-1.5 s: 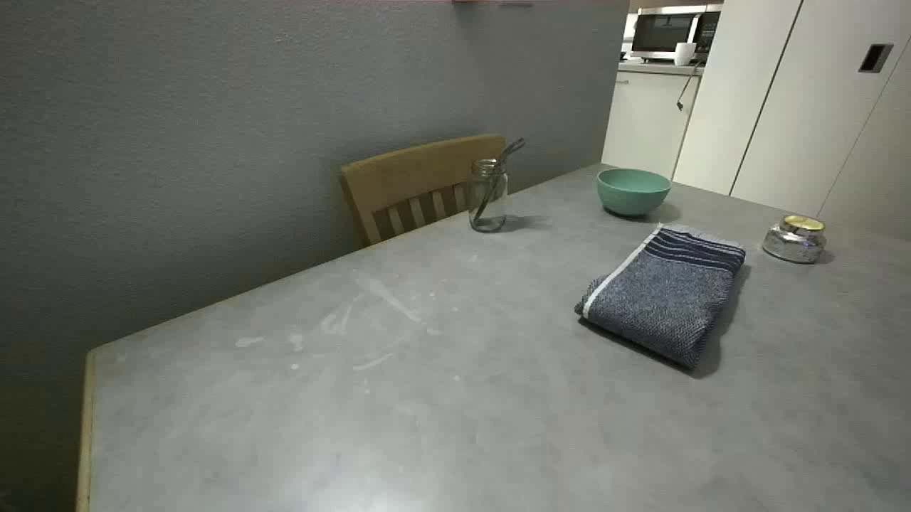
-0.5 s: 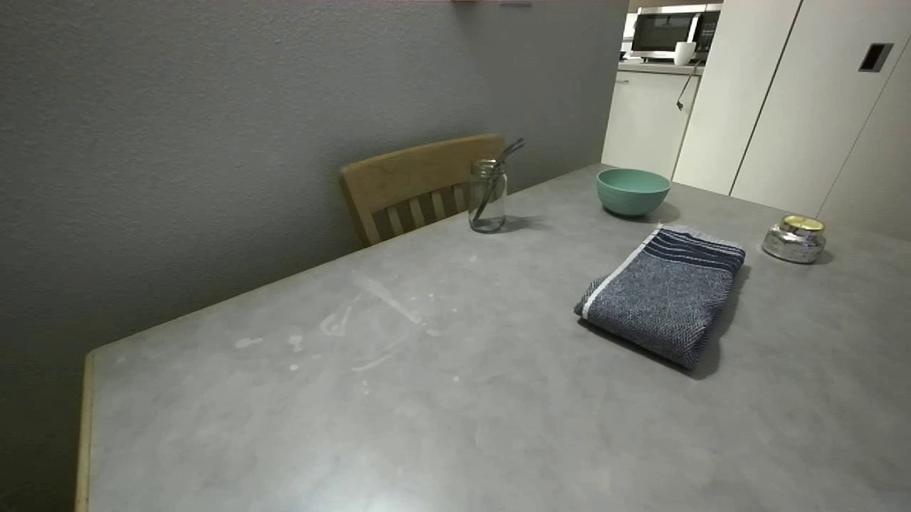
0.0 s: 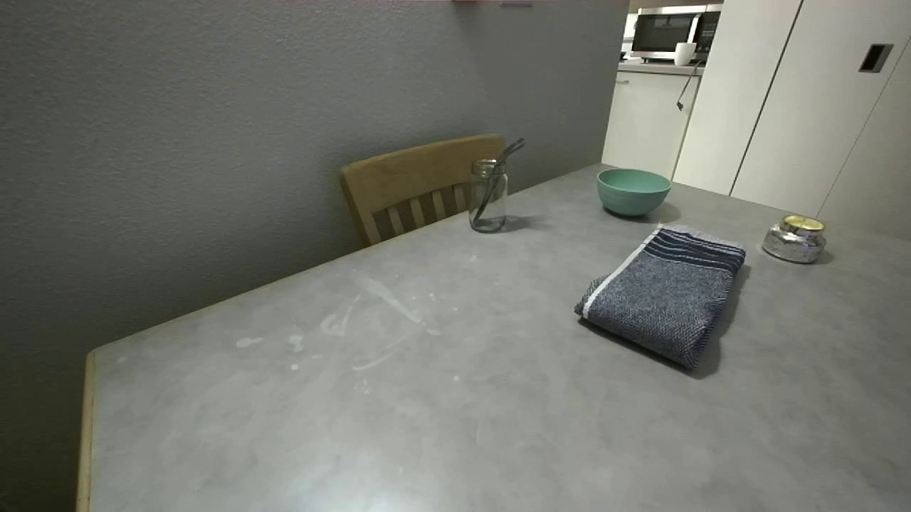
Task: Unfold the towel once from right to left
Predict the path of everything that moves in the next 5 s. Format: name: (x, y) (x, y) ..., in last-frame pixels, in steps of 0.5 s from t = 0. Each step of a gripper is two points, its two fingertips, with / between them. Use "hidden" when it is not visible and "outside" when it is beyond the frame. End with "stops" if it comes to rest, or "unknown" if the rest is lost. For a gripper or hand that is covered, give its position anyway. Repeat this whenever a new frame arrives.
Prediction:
gripper: outside outside outside outside (823, 58)/(801, 52) (802, 87)/(778, 85) (743, 109)/(716, 105) (726, 149)/(703, 138) (711, 192)/(691, 178) (707, 198)/(688, 186) (705, 209)/(699, 198)

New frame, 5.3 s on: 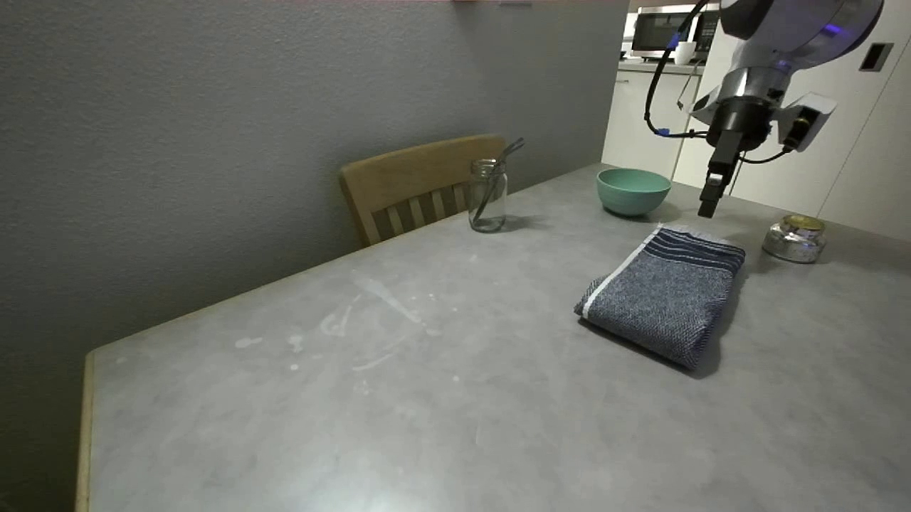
gripper: (705, 218)/(709, 205) (707, 228)/(703, 224) (698, 241)/(693, 234) (700, 241)/(690, 231) (693, 226)/(681, 216) (692, 231)/(678, 218) (700, 232)/(683, 217) (705, 233)/(687, 217) (706, 240)/(688, 223) (707, 246)/(690, 229) (702, 247)/(694, 240)

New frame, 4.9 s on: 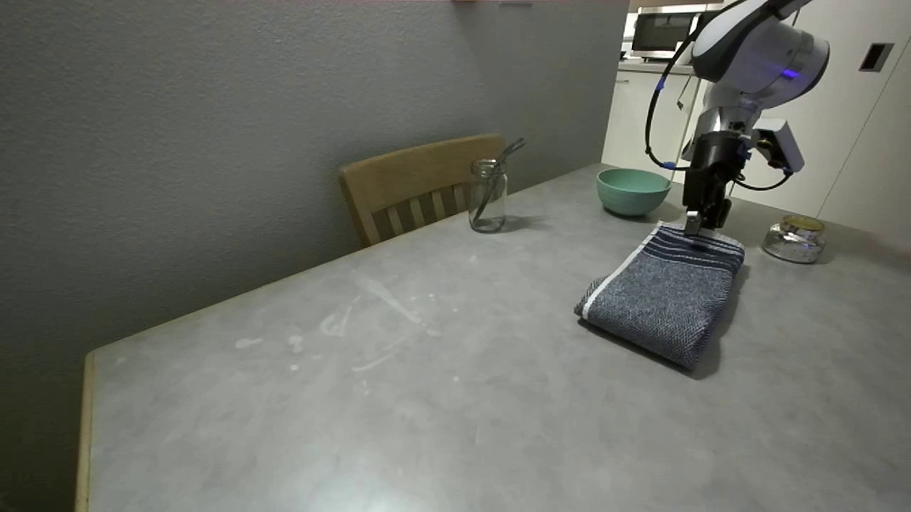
blue striped towel: (663, 293) (663, 292) (662, 289) (661, 287) (660, 284) (655, 283) (633, 292) (607, 303) (584, 314) (574, 324) (566, 333)
gripper: (703, 247)/(693, 238) (697, 241)/(696, 241) (690, 219)/(690, 219) (671, 206)/(670, 206) (640, 211)/(639, 211) (603, 220)/(603, 219) (564, 224)/(563, 224) (465, 252)/(464, 252) (426, 275)/(424, 274) (411, 292)/(410, 292) (441, 320)/(440, 320)

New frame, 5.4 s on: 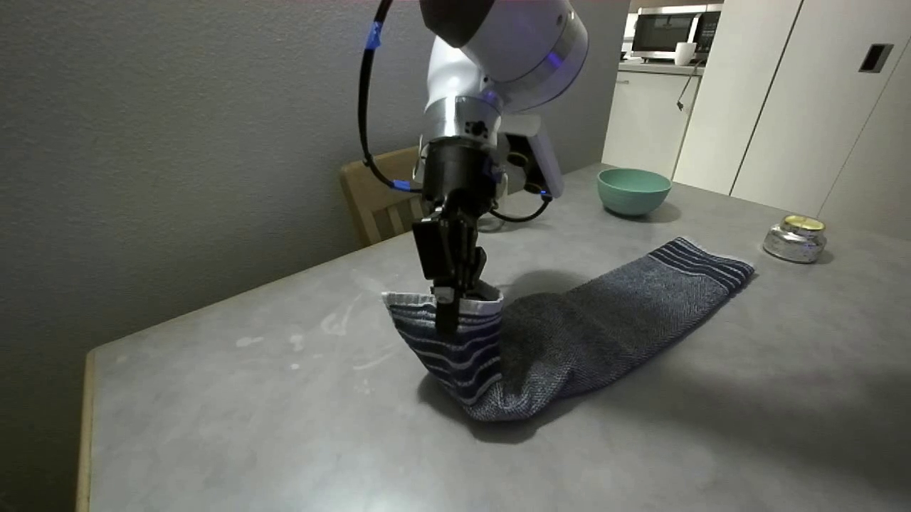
blue striped towel: (565, 337) (564, 339) (561, 340) (561, 340) (560, 336) (557, 331) (552, 332) (548, 350) (543, 367) (541, 377) (541, 377)
gripper: (449, 331)/(448, 330) (446, 336)/(445, 336) (447, 342)/(433, 340) (454, 335)/(421, 324) (451, 322)/(414, 274) (430, 301)/(378, 219) (416, 296)/(360, 208) (419, 318)/(359, 265) (415, 304)/(356, 285) (421, 277)/(367, 275) (464, 254)/(417, 265)

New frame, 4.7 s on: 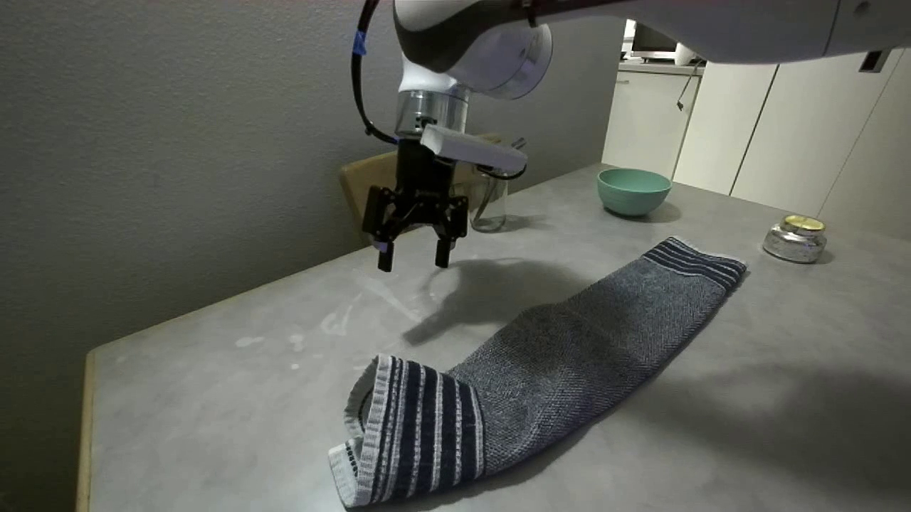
gripper: (439, 267)/(389, 271) (481, 242)/(434, 256) (515, 217)/(468, 233) (514, 221)/(467, 237) (543, 221)/(496, 242) (586, 222)/(536, 246) (592, 234)/(540, 256) (591, 235)/(539, 257) (615, 248)/(561, 276) (686, 236)/(627, 276) (694, 256)/(635, 286)

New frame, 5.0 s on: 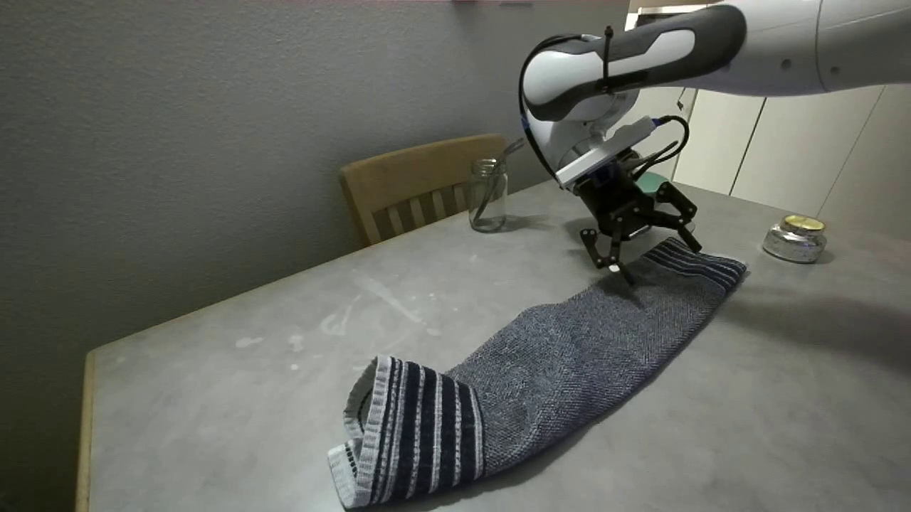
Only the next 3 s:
gripper: (694, 256)/(635, 286) (676, 264)/(617, 282) (659, 264)/(600, 288) (654, 255)/(606, 285) (605, 247)/(565, 256) (600, 249)/(559, 255) (628, 236)/(580, 251)

